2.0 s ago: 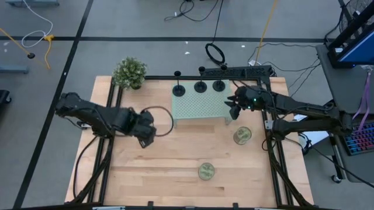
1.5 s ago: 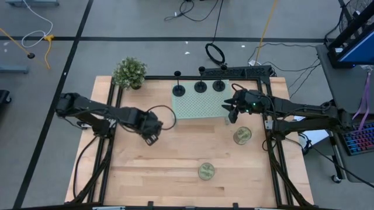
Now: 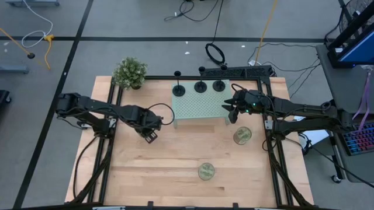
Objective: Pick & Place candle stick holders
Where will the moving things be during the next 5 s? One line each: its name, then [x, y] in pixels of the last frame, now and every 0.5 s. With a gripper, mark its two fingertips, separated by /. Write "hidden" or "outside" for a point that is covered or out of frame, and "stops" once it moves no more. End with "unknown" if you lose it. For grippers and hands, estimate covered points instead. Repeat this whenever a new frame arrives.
robot's left gripper: [144, 129]/[147, 132] [151, 134]/[151, 134] [166, 131]/[166, 131] [181, 116]/[181, 116] [181, 109]/[181, 109] [184, 108]/[185, 109] [187, 108]/[187, 109] [187, 108]/[187, 109] [186, 108]/[187, 109] [185, 106]/[185, 107] [182, 105]/[182, 106]

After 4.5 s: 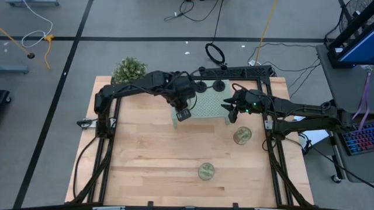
green glass candle jar: [243, 135] [243, 135] [243, 135] [243, 135] [243, 135] [243, 135] [243, 136] [243, 136] [226, 130] [220, 111] [223, 101]
robot's left gripper: [185, 106]/[185, 107] [182, 105]/[182, 106] [171, 107]/[171, 109] [165, 105]/[165, 107] [165, 105]/[165, 107] [165, 105]/[165, 107] [165, 105]/[165, 107] [165, 105]/[165, 107] [168, 105]/[169, 106] stops
robot's right gripper: [222, 103]/[224, 99] [222, 104]/[224, 100] [220, 119]/[220, 115] [222, 153]/[220, 149] [232, 150]/[232, 145] [239, 141]/[240, 137] [242, 139]/[242, 135] [243, 140]/[243, 140] [222, 142]/[222, 142] [221, 107]/[221, 107] [225, 106]/[225, 106]

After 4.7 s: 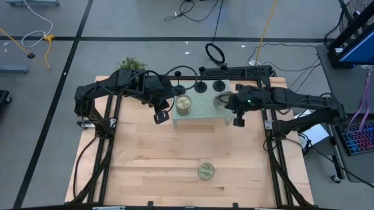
green glass candle jar: [206, 172] [206, 172] [206, 172] [206, 172] [206, 172] [206, 172] [206, 172] [206, 171] [209, 170] [209, 148] [207, 121]
robot's right gripper: [225, 105]/[225, 105] [225, 105]/[225, 105] [224, 106]/[224, 105] [223, 106]/[223, 103] [222, 109]/[222, 105] [216, 157]/[213, 153] [209, 184]/[207, 180] [210, 178]/[208, 174] [212, 175]/[211, 174] [209, 152]/[208, 152] [207, 111]/[207, 111]

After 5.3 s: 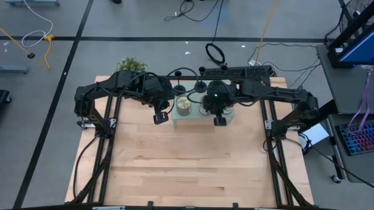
robot's left gripper: [169, 103]/[169, 105] [169, 103]/[169, 105] [169, 103]/[169, 105] [168, 103]/[169, 104] [149, 89]/[150, 90] [140, 109]/[141, 110] [147, 126]/[147, 128] [145, 129]/[145, 131] [148, 119]/[149, 121] [150, 121]/[150, 123] [150, 124]/[150, 125]
robot's right gripper: [206, 110]/[206, 110] [204, 110]/[204, 110] [204, 110]/[204, 109] [203, 109]/[203, 106] [219, 108]/[219, 108] [235, 117]/[235, 117] [239, 122]/[239, 122] [241, 123]/[241, 123] [241, 125]/[241, 125] [237, 128]/[237, 128] [236, 128]/[236, 128]

